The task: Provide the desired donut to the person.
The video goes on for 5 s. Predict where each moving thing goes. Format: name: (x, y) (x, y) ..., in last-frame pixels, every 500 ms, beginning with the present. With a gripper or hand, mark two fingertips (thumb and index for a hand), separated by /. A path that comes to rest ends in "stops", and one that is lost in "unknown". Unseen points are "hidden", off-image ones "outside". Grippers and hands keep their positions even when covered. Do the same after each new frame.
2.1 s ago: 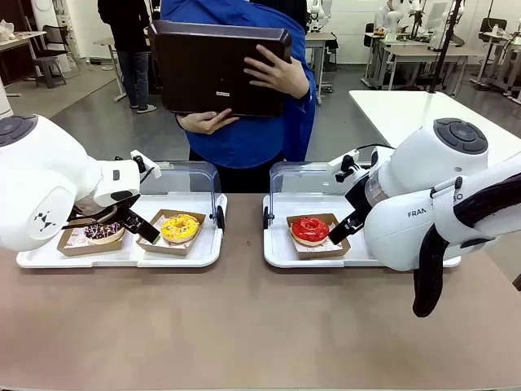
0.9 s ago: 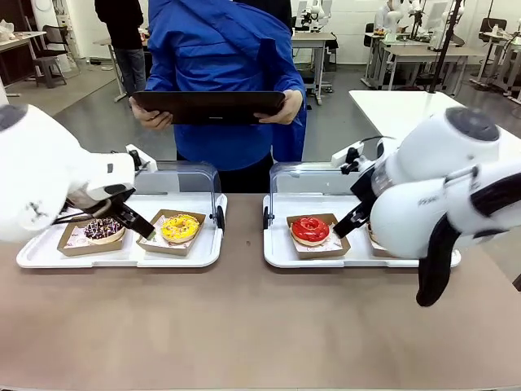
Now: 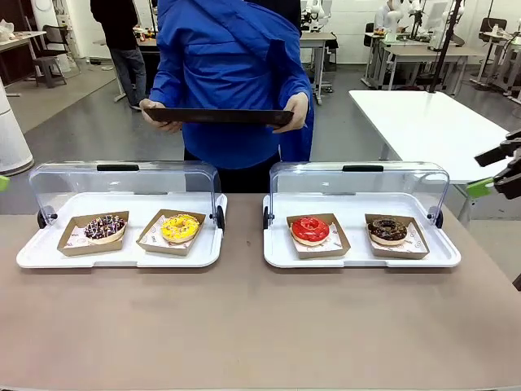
dark serving tray: (218, 116) (217, 117) (219, 118) (220, 118) (233, 110) (248, 117) (256, 122) (234, 122) (227, 122) stops
hand on the left: (155, 104)/(167, 123) (152, 106)/(165, 125) (153, 107)/(167, 126) (155, 107)/(168, 126) (142, 134)/(116, 144) (130, 145)/(100, 153) (120, 155)/(86, 160) stops
hand on the right: (287, 108)/(269, 127) (284, 108)/(270, 128) (287, 110)/(273, 129) (287, 110)/(274, 129) (303, 101)/(282, 121) (312, 103)/(299, 125) (316, 105)/(309, 128) (295, 106)/(290, 128) (287, 106)/(283, 128) stops
robot's left gripper: (12, 188)/(3, 169) outside outside outside outside outside outside (2, 210)/outside (25, 280)/(37, 250) (44, 279)/(54, 250) (60, 268)/(66, 240)
robot's right gripper: (475, 165)/(467, 192) (501, 154)/(490, 180) (505, 148)/(495, 175) (505, 138)/(492, 164) stops

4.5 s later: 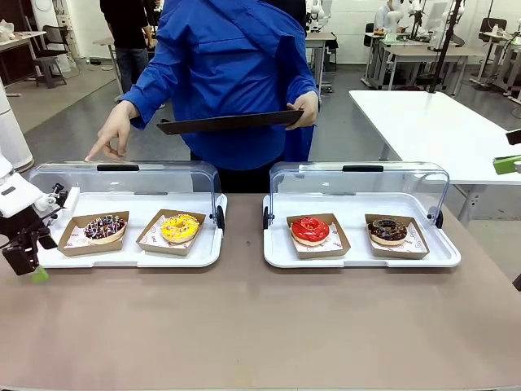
sprinkled chocolate donut in paper box: (95, 233) (95, 233) (95, 233) (95, 233) (93, 231) (90, 229) (83, 226) (63, 205) (34, 172) (37, 162) (36, 160)
hand on the left: (121, 155)/(86, 160) (121, 155)/(86, 160) (121, 155)/(86, 160) (121, 156)/(86, 160) (121, 156)/(86, 160) (121, 156)/(86, 160) (121, 156)/(86, 160) (135, 143)/(114, 151) (159, 123)/(161, 138) stops
hand on the right: (289, 105)/(286, 128) (288, 105)/(285, 128) (288, 106)/(285, 128) (287, 106)/(285, 129) (288, 106)/(285, 129) (288, 107)/(286, 129) (287, 106)/(285, 129) (286, 107)/(284, 130) (284, 110)/(282, 132) (284, 115)/(282, 134) (284, 116)/(282, 135)
robot's left gripper: (44, 279)/(54, 250) (60, 268)/(66, 240) (68, 256)/(71, 228) (72, 256)/(74, 240) (72, 255)/(74, 240) (72, 250)/(72, 248) (69, 243)/(69, 243) (31, 240)/(31, 240) outside outside outside

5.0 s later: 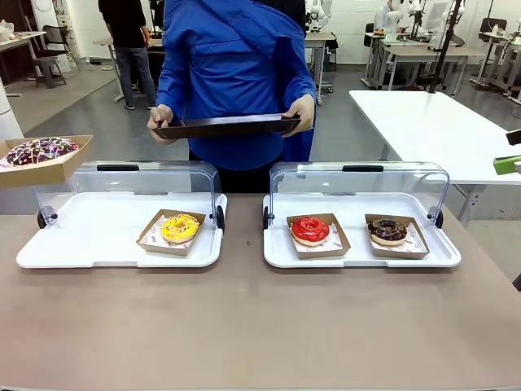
dark serving tray: (227, 127) (225, 130) (228, 139) (231, 148) (229, 149) (227, 149) (226, 149) (226, 149) (226, 146) (226, 141) (226, 134)
sprinkled chocolate donut in paper box: (36, 160) (37, 161) (37, 161) (37, 161) (106, 135) (175, 120) (199, 138) (195, 145) (195, 144) (195, 140) (195, 132)
hand on the left: (157, 122)/(163, 138) (147, 137)/(155, 141) (147, 139)/(155, 146) (147, 141)/(155, 151) (143, 142)/(153, 151) (141, 142)/(151, 151) (140, 143)/(151, 152) (140, 142)/(151, 151) (140, 139)/(151, 149) (143, 134)/(152, 145) (148, 125)/(153, 138)
hand on the right: (284, 116)/(282, 135) (294, 107)/(302, 130) (301, 122)/(309, 141) (307, 137)/(316, 151) (307, 139)/(315, 153) (305, 138)/(313, 152) (304, 138)/(313, 153) (304, 138)/(312, 153) (303, 136)/(312, 152) (303, 132)/(310, 148) (301, 127)/(306, 142)
robot's left gripper: outside outside outside outside (43, 145)/(43, 145) (151, 129)/(151, 129) (174, 145)/(174, 145) (167, 156)/(175, 133) (167, 156)/(173, 140) (161, 156)/(171, 134) (163, 154)/(172, 133)

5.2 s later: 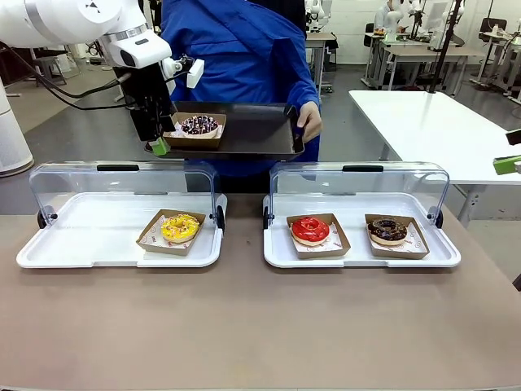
dark serving tray: (225, 131) (222, 126) (221, 125) (222, 125) (223, 125) (223, 125) (224, 124) (224, 124) (213, 126) (190, 128) (193, 126)
sprinkled chocolate donut in paper box: (195, 130) (195, 124) (193, 121) (195, 121) (196, 121) (196, 120) (197, 120) (197, 119) (187, 121) (163, 121) (167, 118)
hand on the left: (150, 121)/(153, 135) (153, 118)/(151, 130) (156, 117)/(147, 129) (159, 118)/(149, 130) (162, 119)/(151, 130) (162, 119)/(151, 130) (163, 119)/(153, 129) (164, 118)/(154, 128) (156, 119)/(144, 126) (136, 114)/(123, 119) (138, 111)/(126, 117)
hand on the right: (300, 125)/(304, 140) (295, 121)/(300, 137) (290, 122)/(296, 137) (290, 123)/(297, 137) (290, 123)/(298, 137) (290, 123)/(298, 137) (290, 124)/(298, 138) (289, 124)/(297, 138) (287, 129)/(295, 144) (304, 149)/(316, 164) (304, 150)/(316, 164)
robot's left gripper: (163, 154)/(172, 133) (164, 157)/(173, 137) (111, 158)/(117, 138) (25, 198)/(29, 168) outside outside outside outside stops

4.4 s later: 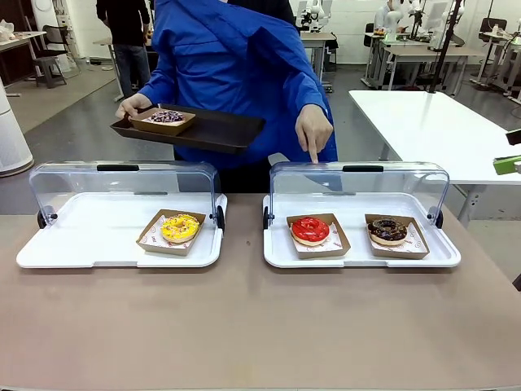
dark serving tray: (190, 129) (192, 126) (195, 124) (197, 121) (200, 123) (203, 123) (206, 123) stops
sprinkled chocolate donut in paper box: (163, 121) (166, 118) (169, 115) (173, 112) (176, 114) (179, 114) stops
hand on the left: (135, 114)/(123, 120) (138, 112)/(125, 118) (141, 110)/(127, 116) (143, 108)/(129, 114) (147, 109)/(133, 115) (150, 109)/(136, 116) stops
robot's right gripper: (508, 141)/(495, 167) (508, 141)/(495, 167) (508, 141)/(495, 167) (508, 141)/(495, 167) (487, 143)/(476, 172) (394, 188)/(394, 224) (366, 215)/(368, 250) (366, 215)/(369, 250) (357, 219)/(361, 254) (337, 223)/(346, 254) (336, 225)/(345, 254)

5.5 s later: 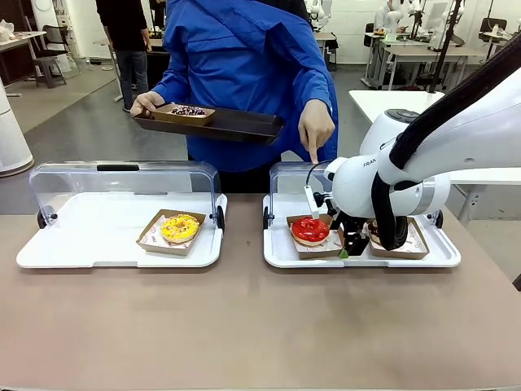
dark serving tray: (208, 125) (208, 125) (208, 124) (208, 123) (209, 125) (212, 125) (213, 125) (216, 125) (218, 133) (220, 147) (221, 151)
sprinkled chocolate donut in paper box: (184, 115) (184, 115) (184, 114) (184, 113) (183, 116) (186, 117) (186, 118) (188, 121) (188, 131) (187, 147) (188, 150)
red glazed donut in paper box: (317, 235) (314, 234) (314, 232) (326, 229) (346, 204) (373, 196) (384, 191) stops
hand on the left: (154, 110)/(139, 118) (154, 110)/(139, 118) (154, 109)/(139, 117) (155, 109)/(139, 116) (154, 112)/(140, 119) (155, 113)/(142, 120) (153, 114)/(144, 121) (147, 120)/(150, 125) (142, 128)/(150, 135) (137, 137)/(146, 150) (136, 139)/(147, 152)
hand on the right: (307, 149)/(315, 164) (307, 149)/(315, 164) (307, 149)/(315, 164) (304, 147)/(311, 162) (278, 116)/(274, 142) (274, 121)/(278, 141) (276, 122)/(283, 138) (285, 114)/(292, 134) (292, 121)/(298, 139) (298, 138)/(302, 150) (300, 142)/(303, 152)
robot's right gripper: (335, 241)/(338, 250) (337, 247)/(337, 249) (338, 249)/(338, 249) (351, 244)/(351, 244) (387, 224)/(387, 225) (430, 216)/(430, 217) stops

